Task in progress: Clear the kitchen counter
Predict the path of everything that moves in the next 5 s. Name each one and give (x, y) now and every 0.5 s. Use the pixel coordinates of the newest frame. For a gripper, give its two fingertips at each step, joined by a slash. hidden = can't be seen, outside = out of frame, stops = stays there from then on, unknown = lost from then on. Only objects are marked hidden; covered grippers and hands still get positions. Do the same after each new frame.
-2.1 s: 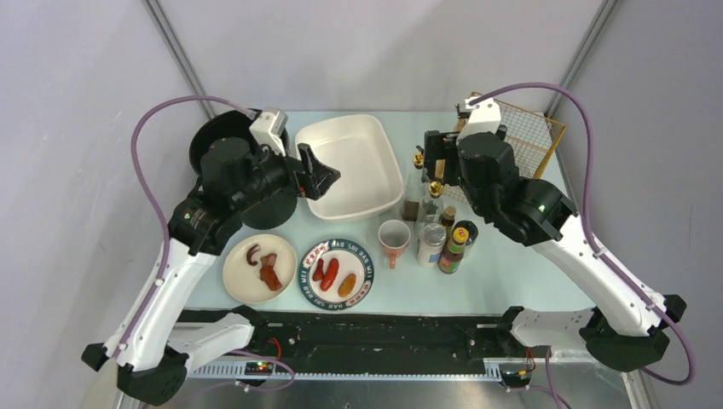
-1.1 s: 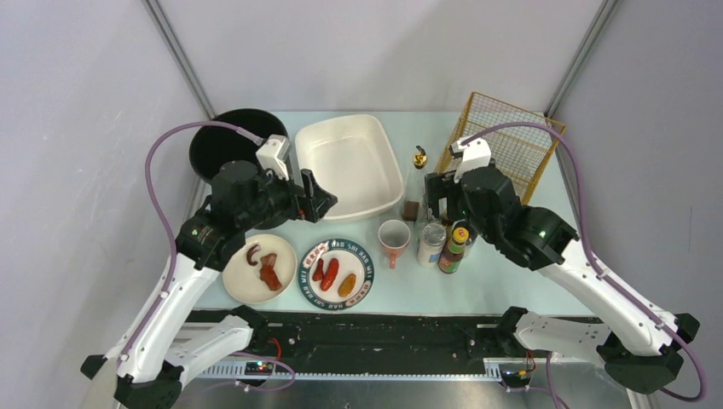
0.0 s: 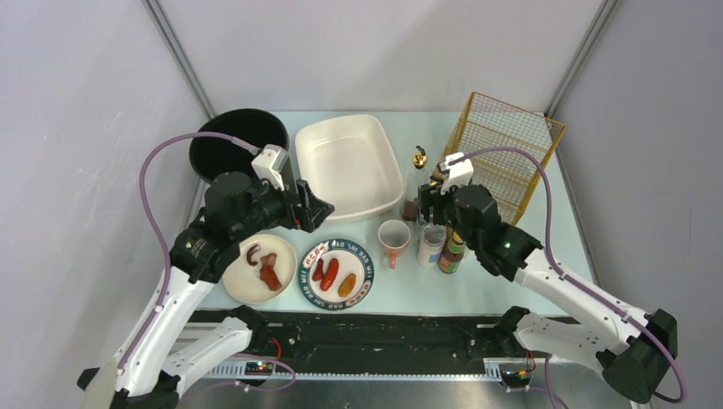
empty glass bottle with gold spout: (428, 215) (428, 215) (429, 214) (432, 206) (436, 192) (460, 162) (483, 141) (484, 108) (487, 79) (489, 74) (492, 75)
robot's right gripper: (416, 198)/(441, 190) (421, 197)/(439, 191) (428, 193)/(439, 190) (426, 195)/(437, 190) (437, 170)/(449, 165) (464, 136)/(477, 133) (487, 106)/(500, 105) (489, 71)/(501, 71) (494, 41)/(506, 42) (496, 34)/(508, 35) (502, 37)/(514, 39)

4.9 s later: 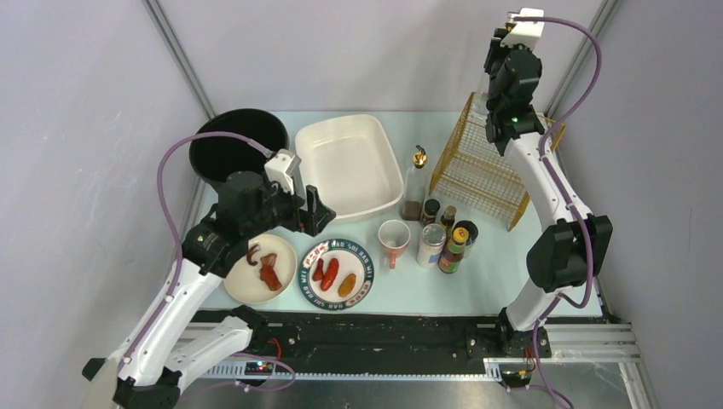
empty glass bottle with gold spout: (493, 75) (491, 79) (490, 79) (488, 74) (485, 75) (481, 94) (477, 115) (478, 120) stops
robot's left gripper: (305, 201)/(334, 213) (306, 201)/(335, 213) (306, 201)/(335, 213) (306, 201)/(335, 213) (306, 201)/(335, 213) (306, 201)/(335, 213) (305, 201)/(333, 213) (303, 200)/(331, 213) (300, 202)/(329, 214) (291, 202)/(321, 213) (275, 204)/(306, 213)
robot's right gripper: (502, 38)/(513, 39) (498, 41)/(509, 43) (497, 40)/(508, 42) (498, 35)/(509, 37) (498, 34)/(508, 36) (487, 64)/(497, 66) (478, 92)/(487, 93) (480, 96)/(494, 99) (479, 84)/(515, 91) (452, 131)/(489, 125) (423, 177)/(452, 168)

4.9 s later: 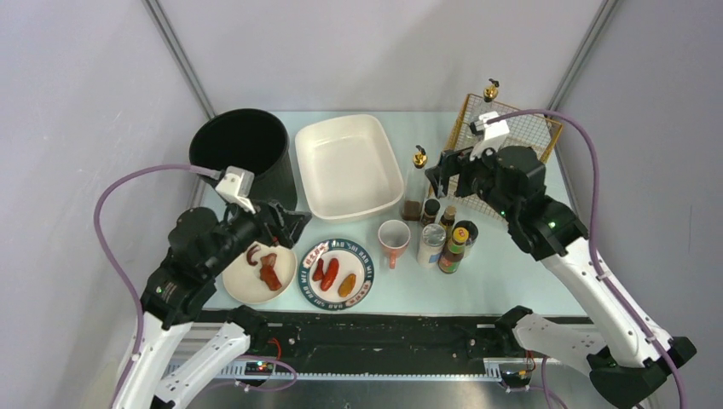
glass bottle with dark liquid: (415, 188) (415, 188) (415, 188) (415, 188) (415, 188) (420, 167) (450, 124) (503, 104) (532, 106) (534, 93) (530, 88)
robot's left gripper: (279, 203)/(310, 212) (262, 212)/(295, 219) (258, 229)/(290, 236) (255, 232)/(285, 241) stops
robot's right gripper: (428, 170)/(459, 161) (411, 180)/(439, 173) (406, 169)/(432, 162) (408, 167)/(426, 162) (411, 165)/(420, 162) (419, 147)/(429, 144) (452, 97)/(464, 94) (524, 75)/(538, 74) (555, 73)/(568, 75) (546, 58)/(558, 58) (539, 53)/(551, 52)

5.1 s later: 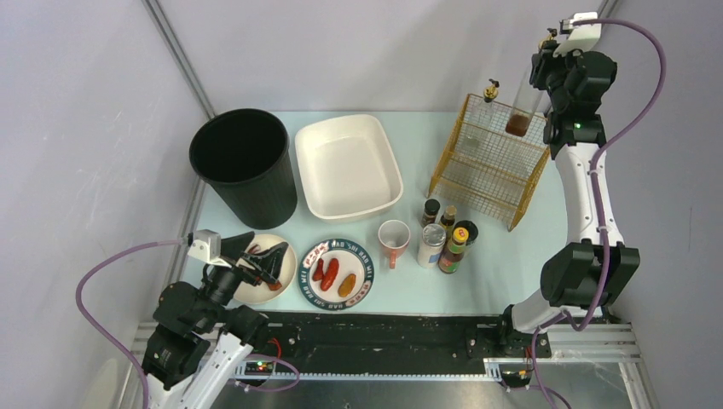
glass bottle with dark liquid: (530, 88) (520, 112) (514, 127) (511, 132) stops
robot's right gripper: (538, 55)/(550, 54) (522, 91)/(532, 90) (517, 103)/(527, 103) (517, 107)/(527, 107) (513, 110)/(527, 111) (511, 110)/(536, 113) (495, 131)/(522, 132) (436, 180)/(464, 173) (453, 200)/(490, 203) (456, 227)/(489, 232) (448, 237)/(479, 239)

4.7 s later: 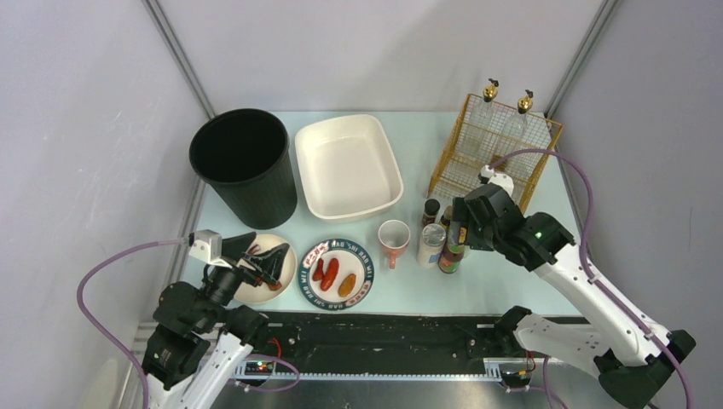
sauce bottle with yellow cap and green label: (453, 251) (453, 251) (455, 246) (458, 242) (467, 222) (478, 181) (482, 144) (480, 128) (472, 136) (464, 152) (464, 153)
robot's right gripper: (452, 234)/(485, 237) (452, 236)/(476, 238) (455, 235)/(467, 236) (460, 236)/(473, 236) (478, 206)/(491, 204) (494, 160)/(507, 162) (493, 115)/(505, 118) (487, 104)/(499, 107) (479, 114)/(490, 116) (467, 129)/(478, 131) (464, 132)/(476, 134)

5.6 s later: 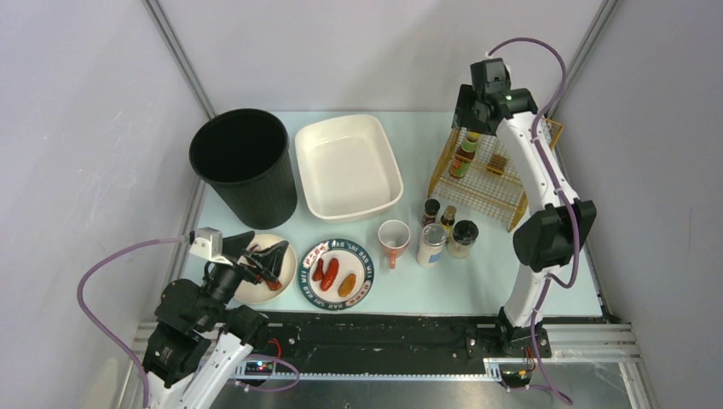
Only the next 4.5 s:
white shaker jar with silver lid: (430, 245) (430, 245) (430, 245) (430, 245) (430, 245) (430, 245) (428, 242) (448, 201) (470, 158) (493, 147)
robot's right gripper: (461, 126)/(486, 131) (456, 142)/(490, 145) (421, 202)/(454, 198) (416, 228)/(448, 226) (416, 232)/(447, 230) (421, 235)/(443, 233) (421, 230)/(442, 229) (425, 186)/(449, 185) (471, 142)/(496, 146) (504, 124)/(527, 132)

